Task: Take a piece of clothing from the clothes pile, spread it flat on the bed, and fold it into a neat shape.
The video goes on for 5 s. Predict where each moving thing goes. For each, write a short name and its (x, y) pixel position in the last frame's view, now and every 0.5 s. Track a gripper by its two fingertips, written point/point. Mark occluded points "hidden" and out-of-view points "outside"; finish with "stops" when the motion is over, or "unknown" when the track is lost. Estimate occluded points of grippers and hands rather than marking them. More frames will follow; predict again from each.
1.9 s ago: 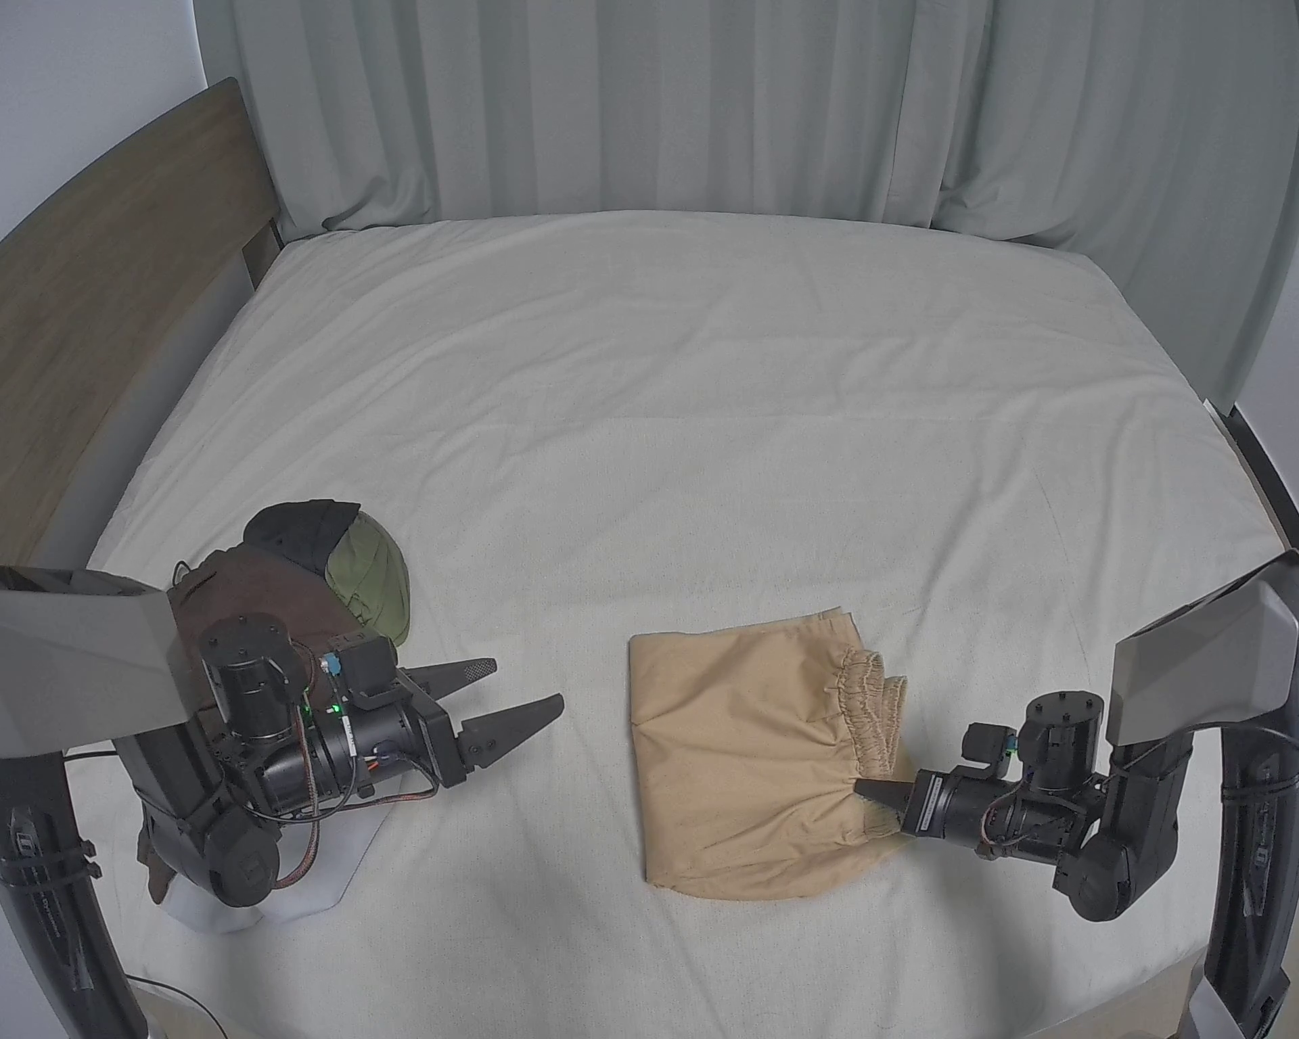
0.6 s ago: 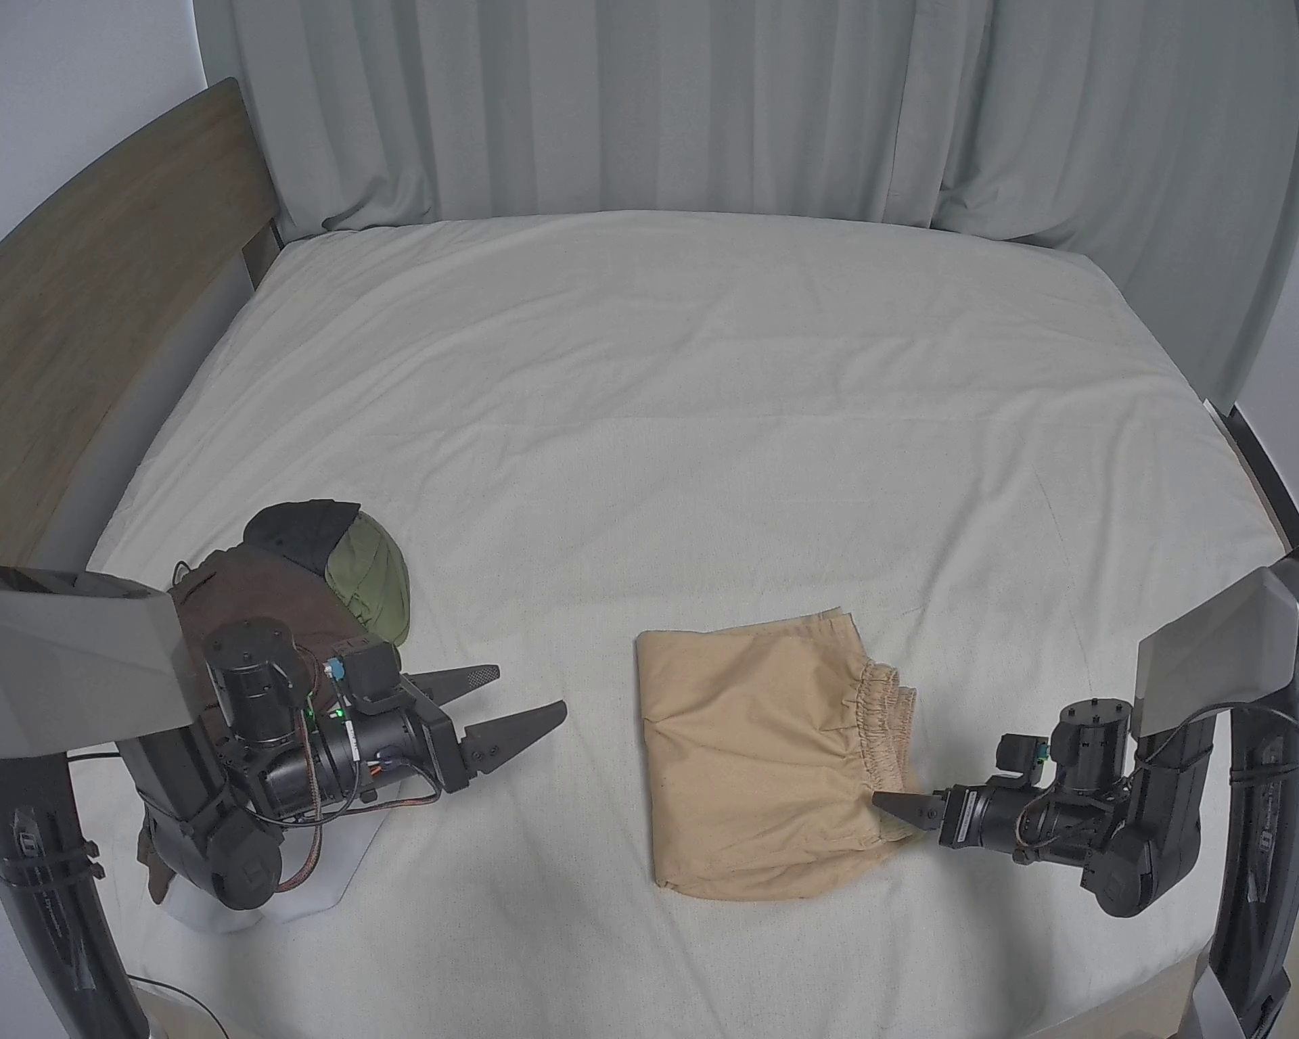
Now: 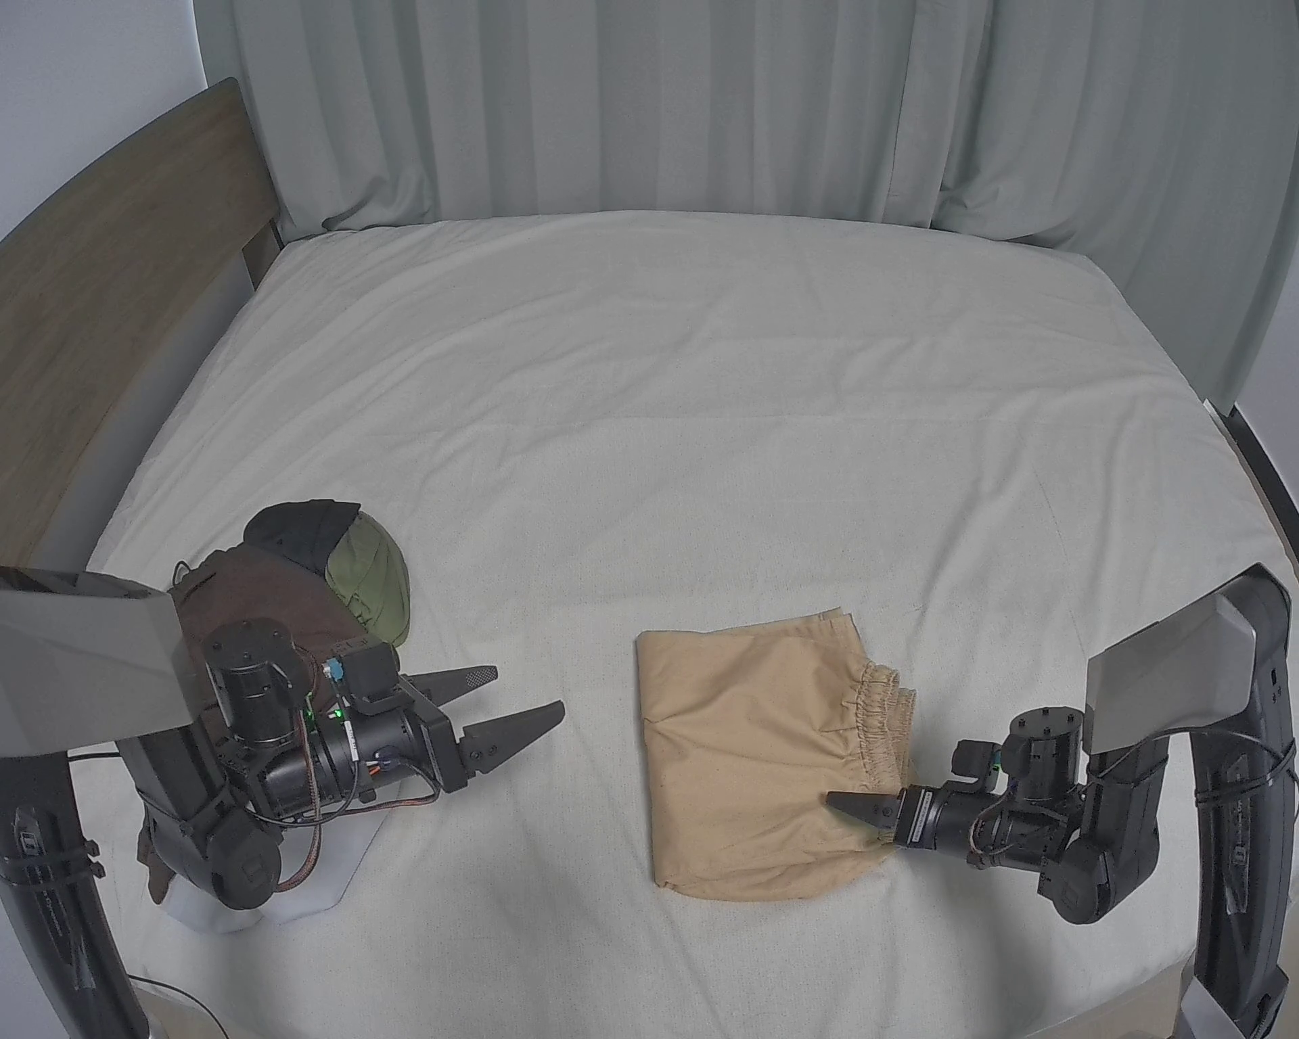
tan shorts: (769, 757) (769, 757) (767, 757) (759, 756) (751, 755) (747, 761) (744, 747) (732, 692) (713, 623) (689, 562) (676, 519)
robot's left gripper: (497, 675)/(561, 712) (498, 675)/(561, 714) (498, 675)/(561, 716) (468, 683)/(534, 733) (382, 664)/(464, 699) (371, 683)/(454, 717) stops
robot's right gripper: (830, 795)/(886, 803) (837, 796)/(873, 801) (848, 793)/(860, 795) (827, 774)/(839, 775) (813, 760)/(824, 759) (804, 752)/(813, 749) (802, 724)/(809, 720) (785, 651)/(791, 649) (761, 562)/(767, 564) (727, 498)/(734, 503) (717, 451)/(724, 456)

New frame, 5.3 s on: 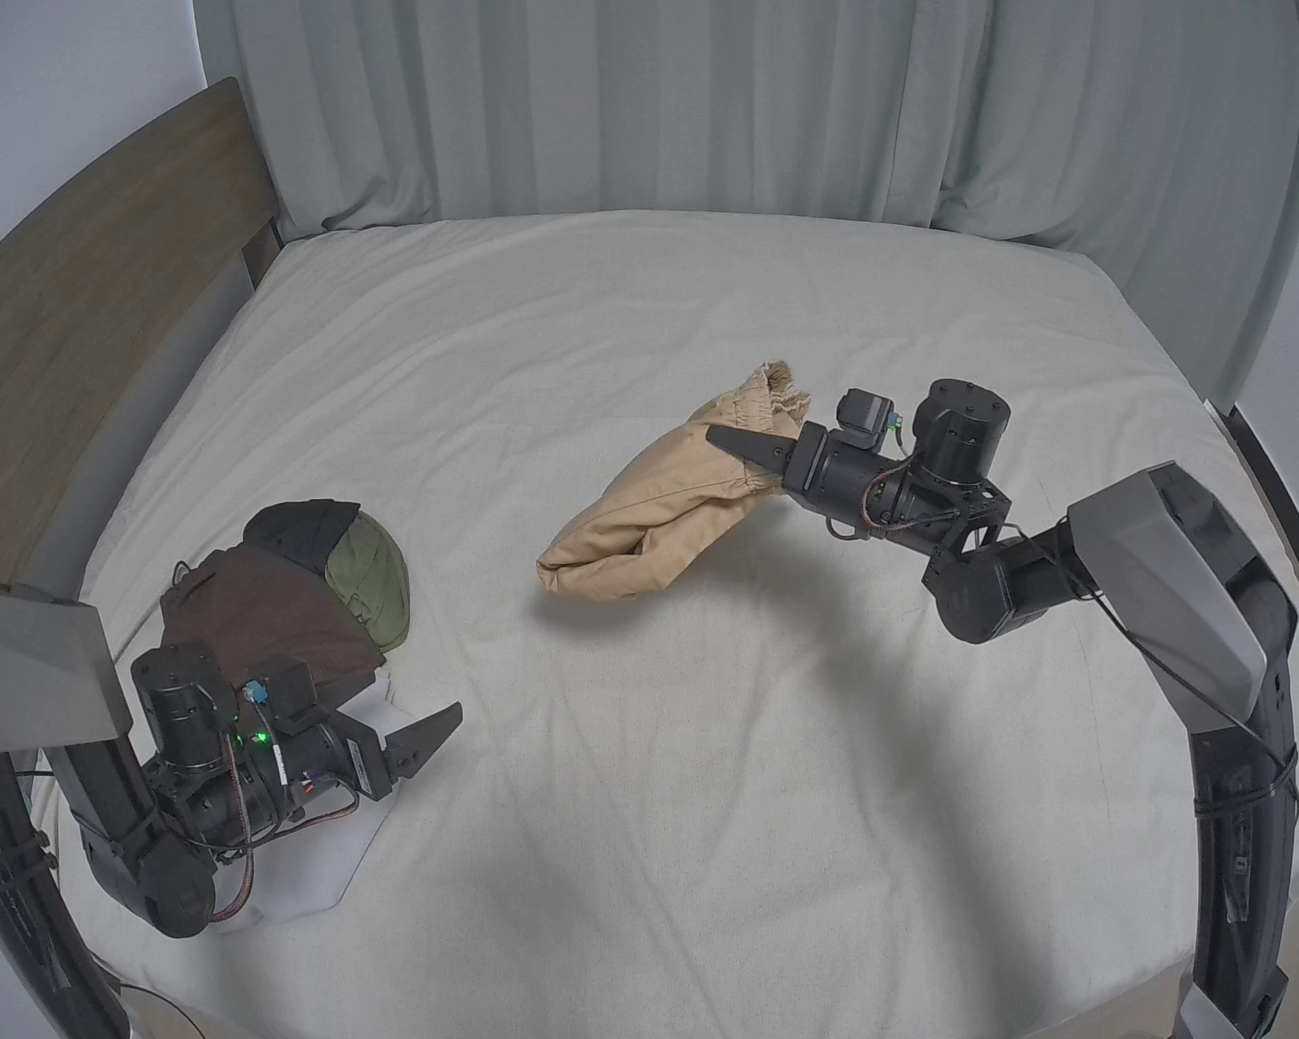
tan shorts: (674, 491) (687, 544) (700, 597) (700, 603) (704, 607) stops
robot's left gripper: (376, 679)/(458, 713) (376, 682)/(458, 716) (375, 682)/(458, 716) (377, 681)/(459, 715) (374, 673)/(456, 707) (371, 659)/(455, 696) (370, 658)/(453, 694) (369, 660)/(452, 696) (395, 658)/(481, 714) (304, 621)/(397, 714) (143, 741)/(232, 831)
robot's right gripper: (713, 430)/(720, 436) (736, 529)/(744, 534) (765, 607)/(773, 610) (764, 626)/(777, 631) (786, 611)/(824, 626) (788, 558)/(826, 571) (754, 543)/(800, 555) (756, 580)/(805, 587) (780, 511)/(842, 500) (990, 508)/(1050, 456) (1236, 542)/(1274, 456)

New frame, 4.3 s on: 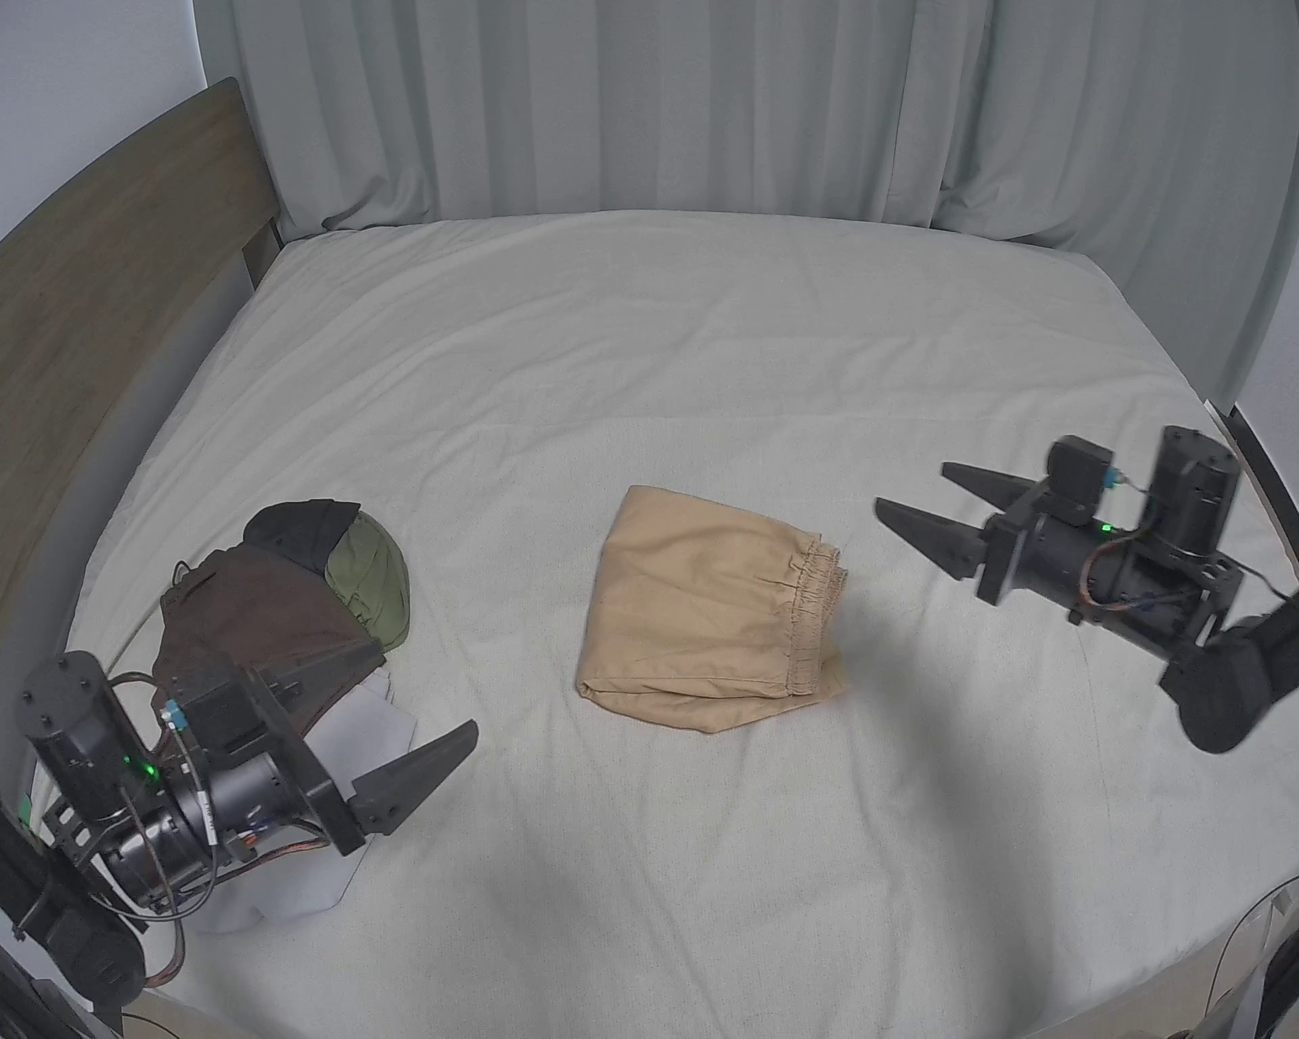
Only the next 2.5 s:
robot's left gripper: (378, 648)/(469, 731) (187, 668)/(276, 760) (88, 807)/(176, 906) (75, 844)/(167, 945) (92, 868)/(184, 950) (75, 861)/(164, 926)
robot's right gripper: (881, 502)/(947, 466) (1151, 506)/(1197, 435) outside (1267, 873)/outside (1221, 880)/(1291, 809) (1228, 865)/(1295, 821)

